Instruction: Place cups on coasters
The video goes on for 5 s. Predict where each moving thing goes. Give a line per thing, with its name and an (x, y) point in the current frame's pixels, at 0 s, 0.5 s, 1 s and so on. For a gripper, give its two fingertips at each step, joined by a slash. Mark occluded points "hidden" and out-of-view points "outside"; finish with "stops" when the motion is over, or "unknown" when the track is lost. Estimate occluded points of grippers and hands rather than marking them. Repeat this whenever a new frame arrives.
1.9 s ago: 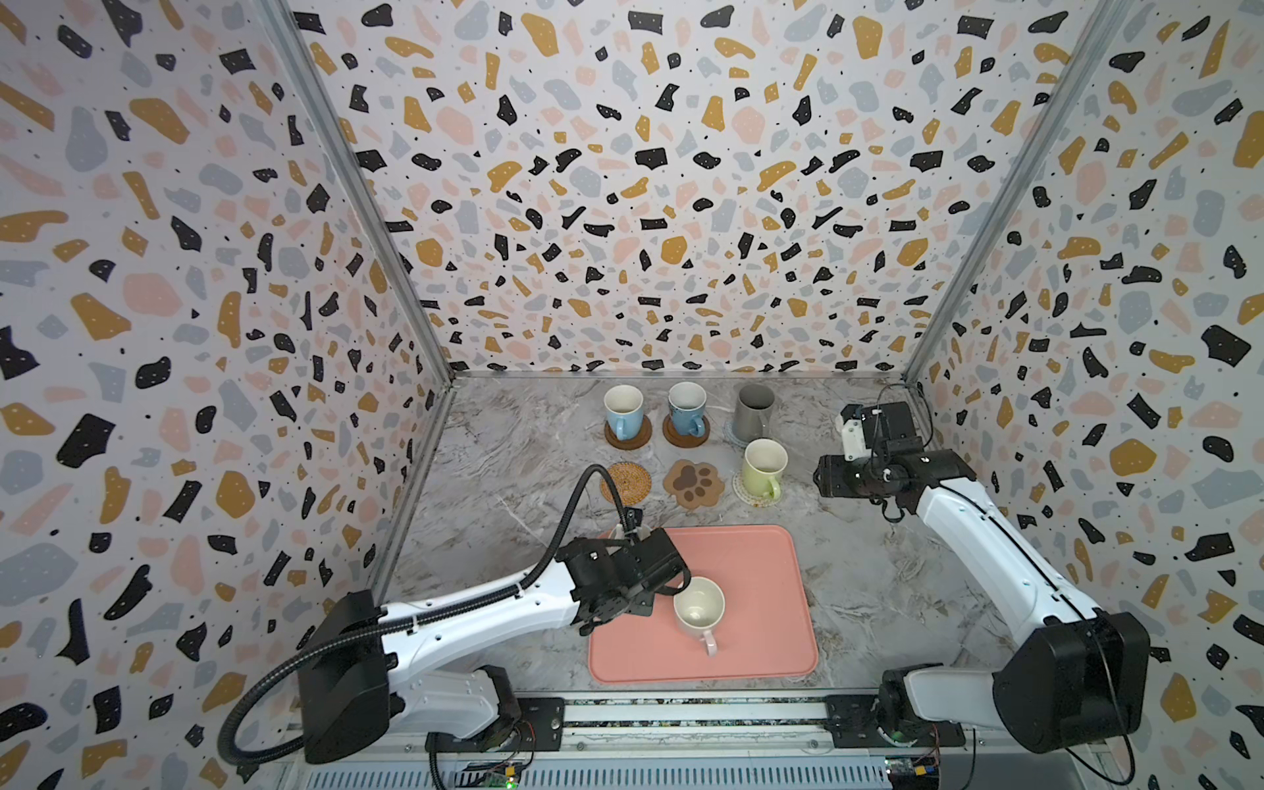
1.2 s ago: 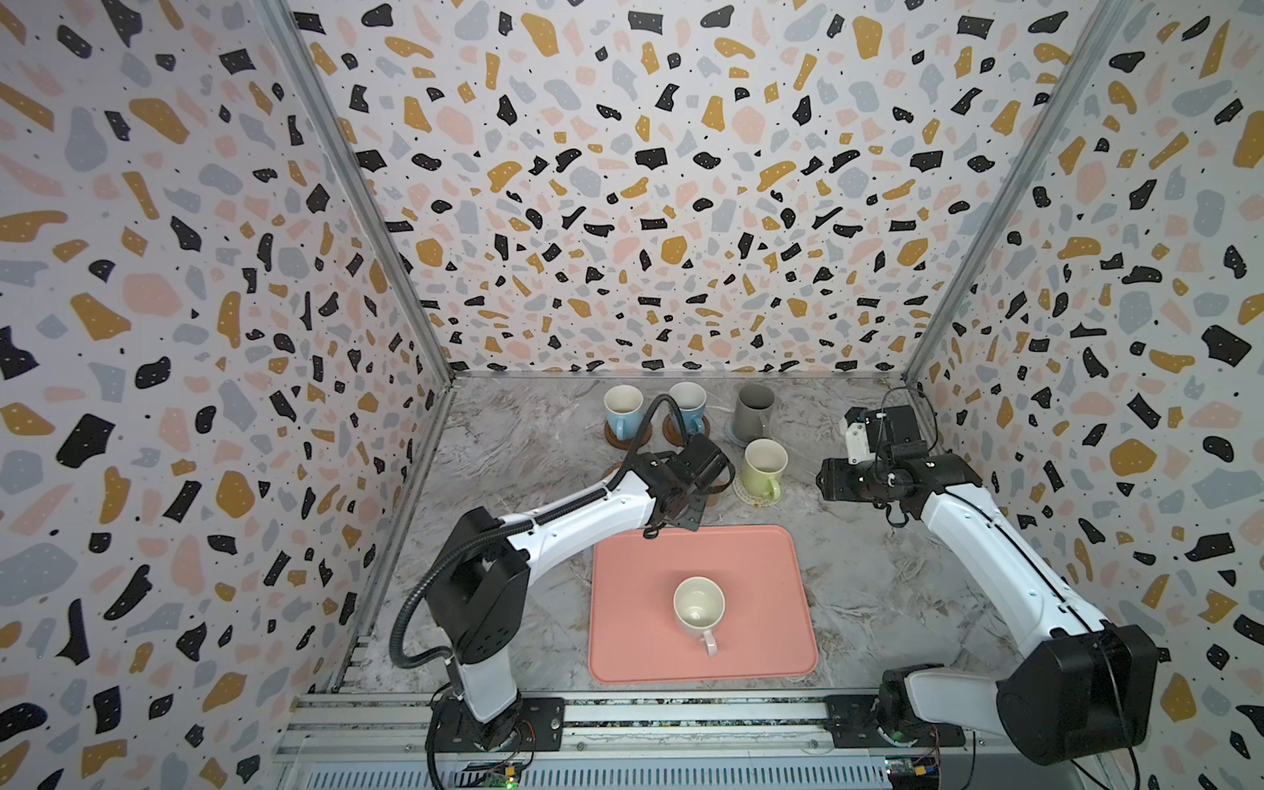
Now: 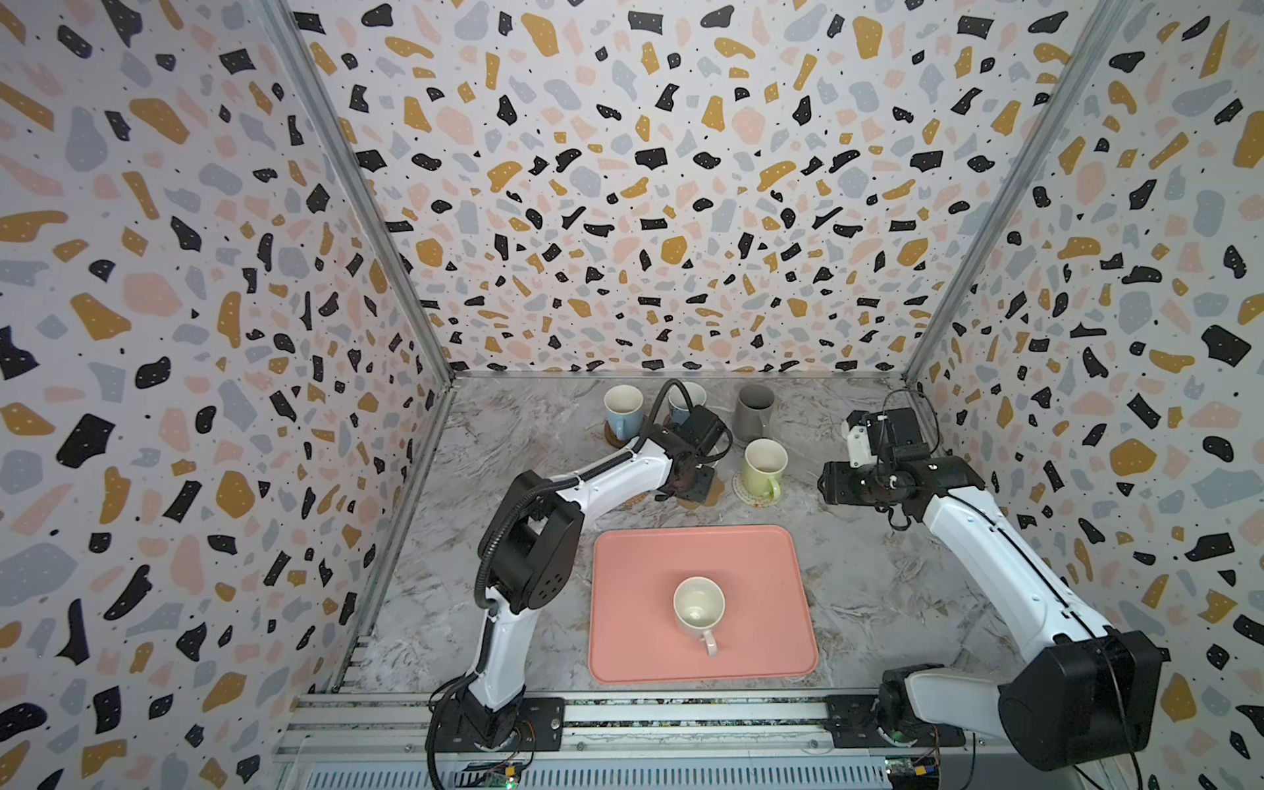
left gripper: (689, 486)/(705, 490) (689, 486)/(705, 490) (688, 486)/(705, 491) (683, 483)/(707, 489) (680, 468)/(702, 477) (632, 450)/(660, 452) (605, 452)/(631, 449) (587, 460)/(608, 452) stops
right gripper: (820, 488)/(820, 476) (818, 492)/(818, 480) (818, 492)/(818, 480) (818, 492)/(818, 480) (818, 492)/(818, 480) (803, 498)/(803, 486) (763, 548)/(760, 533) (717, 608)/(711, 591) (705, 654)/(697, 630) stops

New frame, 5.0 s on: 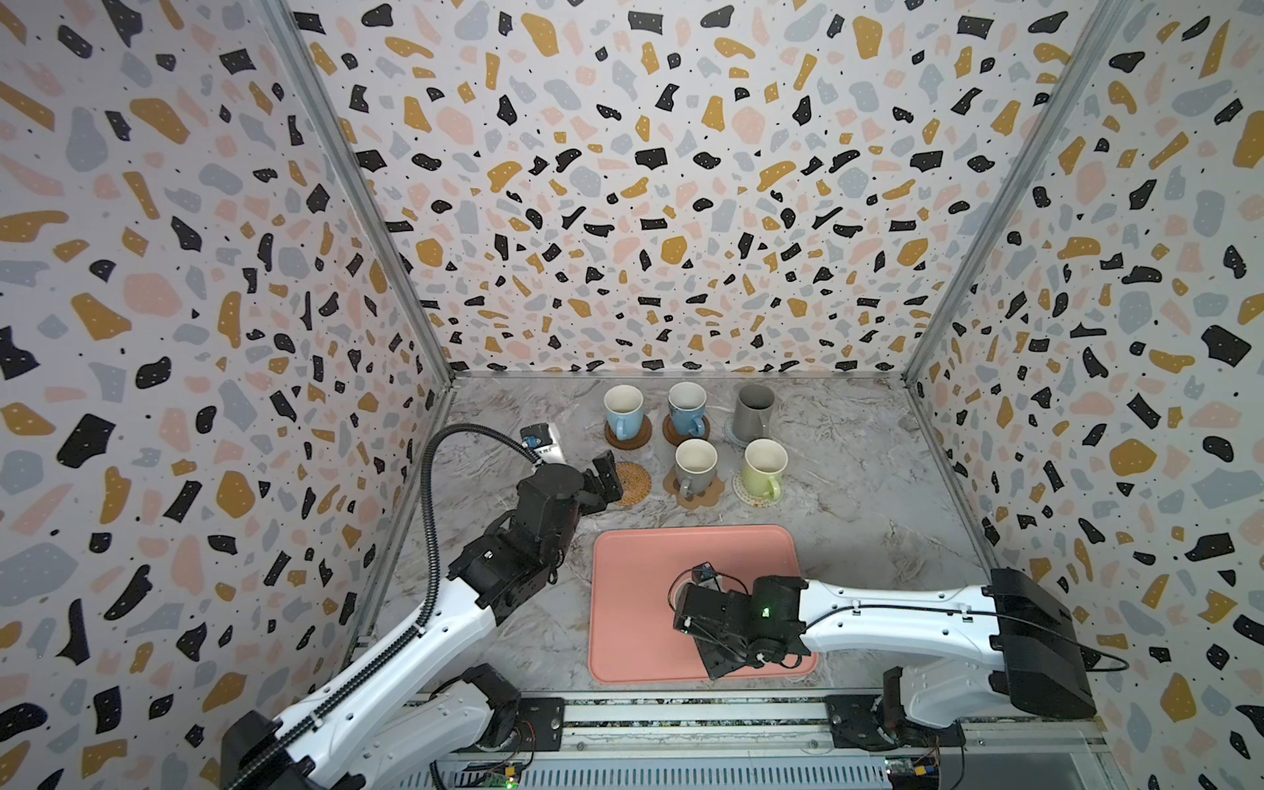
pale pink mug: hidden hidden hidden hidden hidden (689, 571) (693, 575) (693, 574) (680, 548) (664, 519) (637, 480)
left gripper: (587, 460)/(608, 452) (587, 460)/(608, 452) (587, 460)/(608, 452) (587, 460)/(608, 452) (587, 460)/(608, 452) (581, 462)/(602, 454) (581, 461)/(602, 453) (577, 460)/(599, 452) (558, 458)/(581, 449) (540, 458)/(563, 448) (527, 466)/(551, 456)
right gripper: (703, 646)/(699, 628) (705, 640)/(703, 626) (705, 636)/(704, 626) (705, 634)/(705, 626) (703, 624)/(703, 614) (693, 598)/(695, 589) (696, 603)/(698, 593) (697, 601)/(699, 591) (684, 574)/(687, 564) (668, 543)/(672, 534) (643, 500)/(648, 492)

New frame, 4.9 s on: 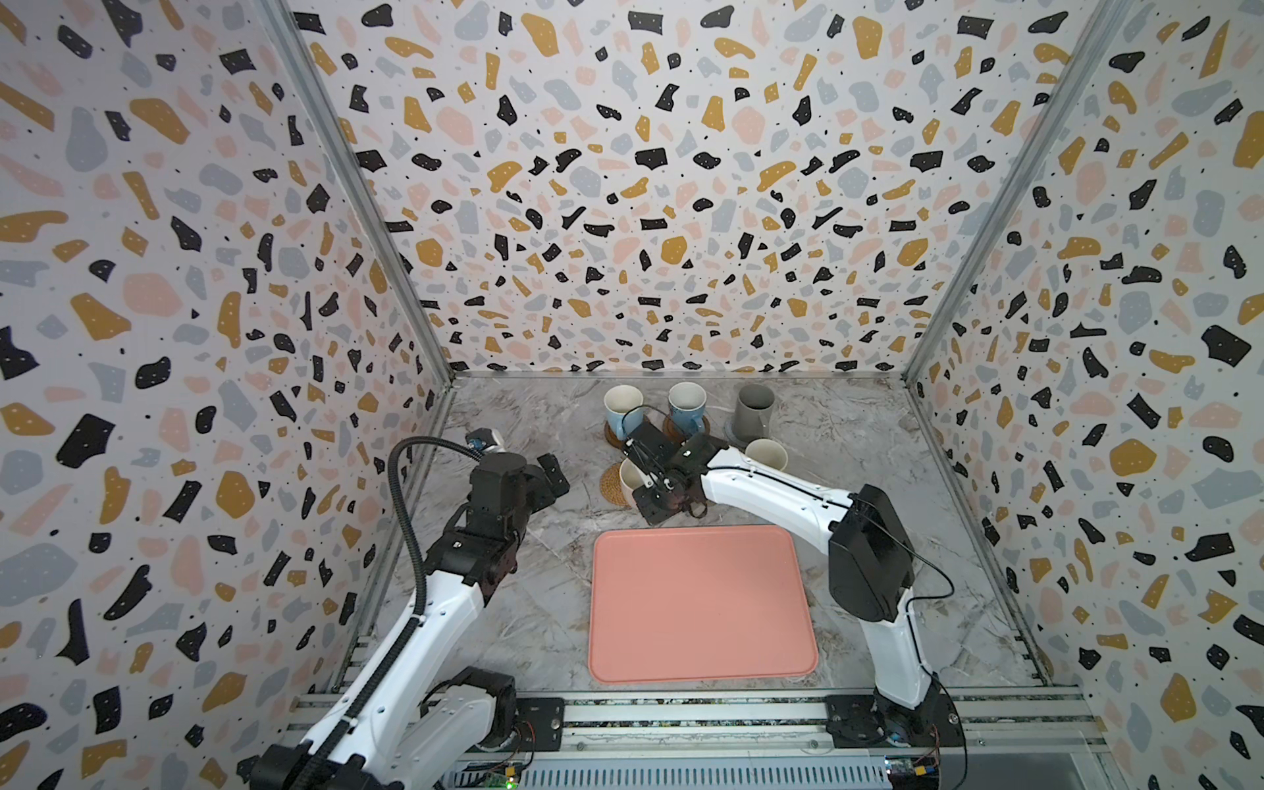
pale pink mug: (640, 484) (628, 466) stops
right gripper: (646, 504)/(650, 496) (634, 484)/(640, 478) (632, 478)/(638, 472) (632, 482)/(638, 476) (631, 481)/(637, 475) (630, 482)/(636, 476) (629, 484)/(636, 477) (628, 484)/(638, 476) (626, 476)/(641, 466) (636, 460)/(653, 447) (683, 448)/(697, 431)

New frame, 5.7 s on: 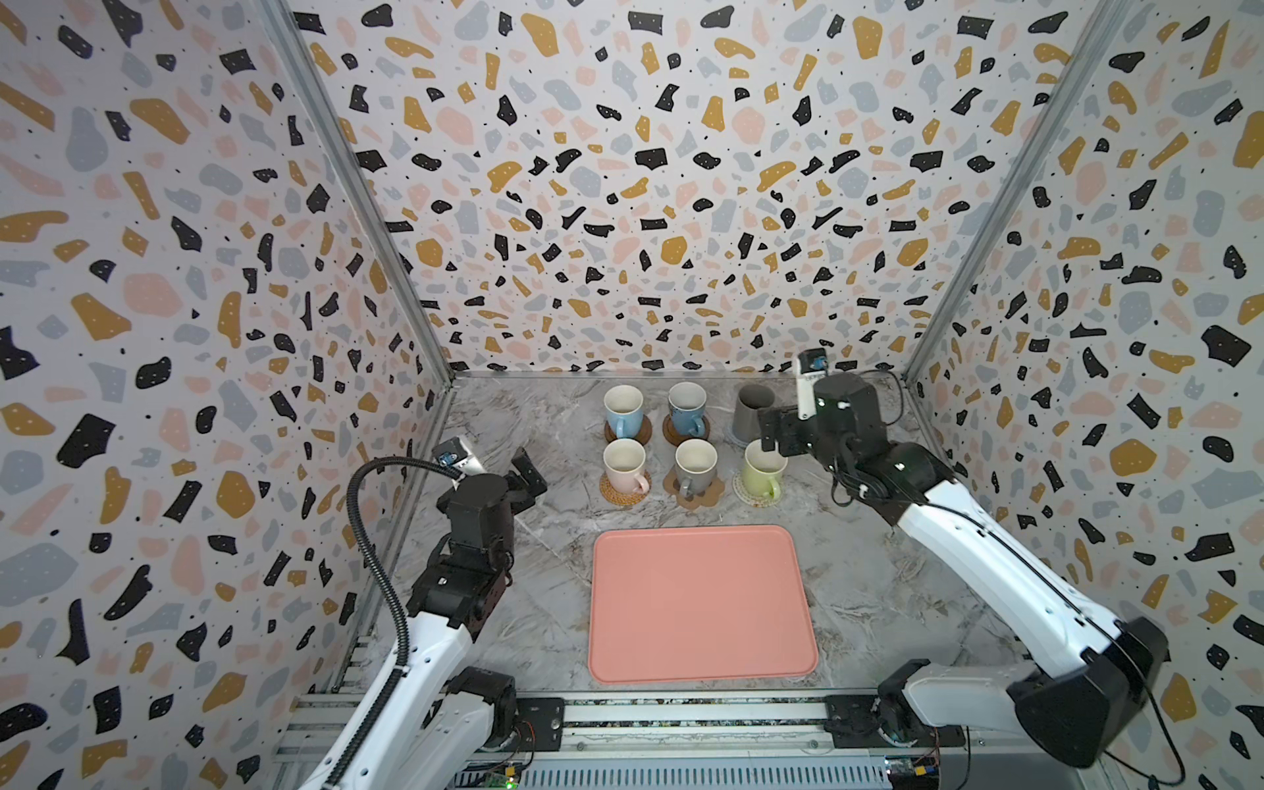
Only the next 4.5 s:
left gripper: (482, 468)/(521, 450) (454, 486)/(511, 461) (457, 502)/(514, 477) (460, 517)/(518, 492) (467, 513)/(526, 489) stops
right gripper: (762, 434)/(768, 411) (823, 431)/(867, 432) (838, 459)/(891, 467) (853, 486)/(914, 502) (845, 483)/(908, 496) (835, 480)/(898, 490) stops

